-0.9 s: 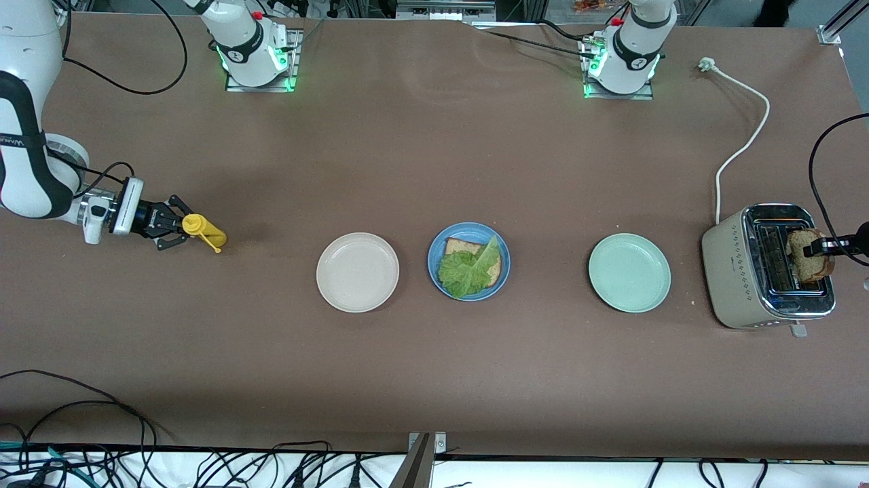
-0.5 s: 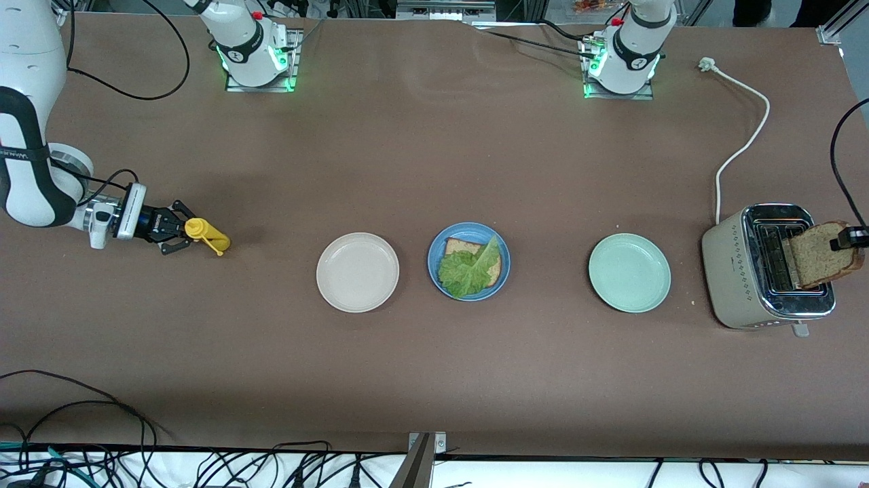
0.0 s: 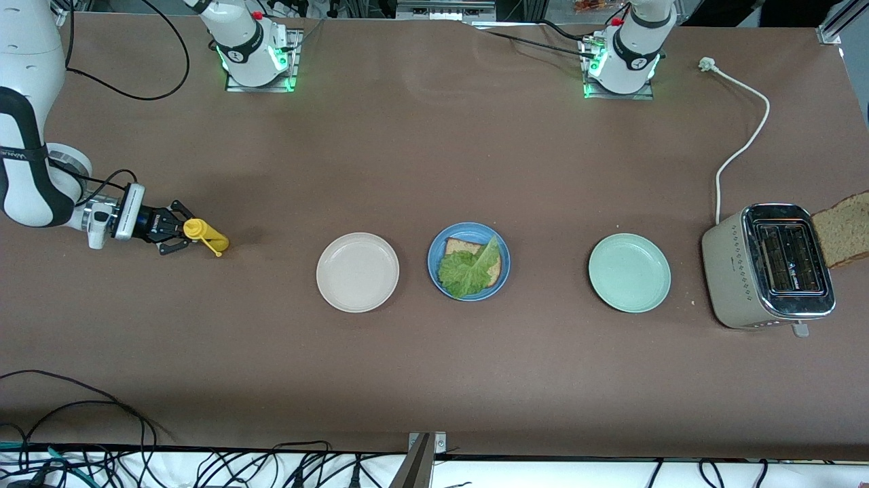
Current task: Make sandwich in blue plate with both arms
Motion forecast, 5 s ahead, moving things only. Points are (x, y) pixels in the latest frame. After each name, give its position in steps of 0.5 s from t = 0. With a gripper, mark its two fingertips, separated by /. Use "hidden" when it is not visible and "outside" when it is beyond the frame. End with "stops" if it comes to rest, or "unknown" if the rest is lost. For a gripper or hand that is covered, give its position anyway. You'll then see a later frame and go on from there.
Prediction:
bread slice: (853, 228) (806, 233) (719, 238) (632, 245) (553, 250) (490, 255) (469, 258) (465, 258) (466, 257) (474, 257) (475, 258)
robot's left gripper: outside (829, 219)/(834, 219) (725, 229)/(728, 228) (649, 237)/(651, 236) (552, 244)/(555, 243) (491, 248)/(494, 247) (478, 251)/(481, 251) (470, 247)/(473, 246) (471, 253)/(485, 248) (493, 258)/(517, 251) (544, 257)/(572, 255)
robot's right gripper: (211, 238)/(212, 233) (205, 249)/(212, 221) (190, 252)/(200, 218) (164, 244)/(174, 209) (114, 237)/(124, 199) (82, 228)/(100, 188) (75, 215)/(114, 187) (98, 195)/(149, 187) (104, 193)/(155, 189) (101, 178)/(154, 178) (92, 180)/(145, 179)

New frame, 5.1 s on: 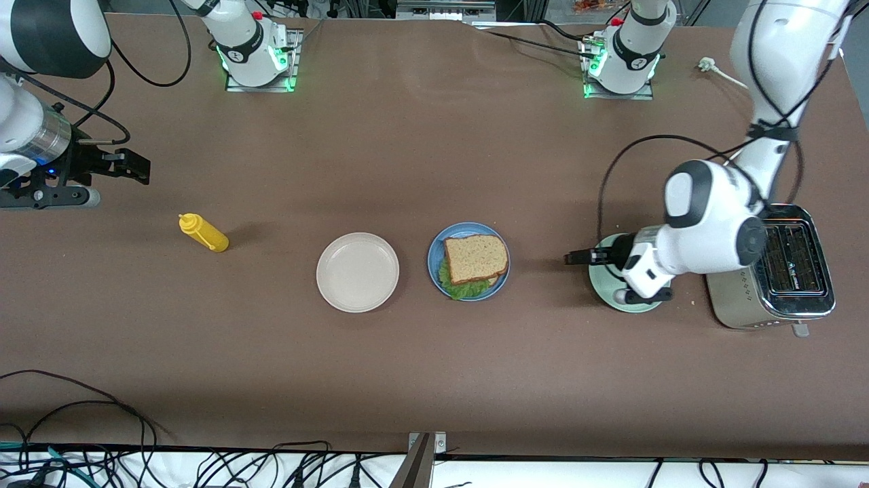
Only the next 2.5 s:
robot's left gripper: (568, 259)/(598, 258) (670, 249)/(713, 250) (713, 212)/(766, 212) (724, 189)/(781, 190) (726, 178)/(784, 177) (735, 169)/(790, 169)
robot's right gripper: (91, 181)/(144, 180) (85, 186)/(139, 185) (103, 195)/(151, 198) stops

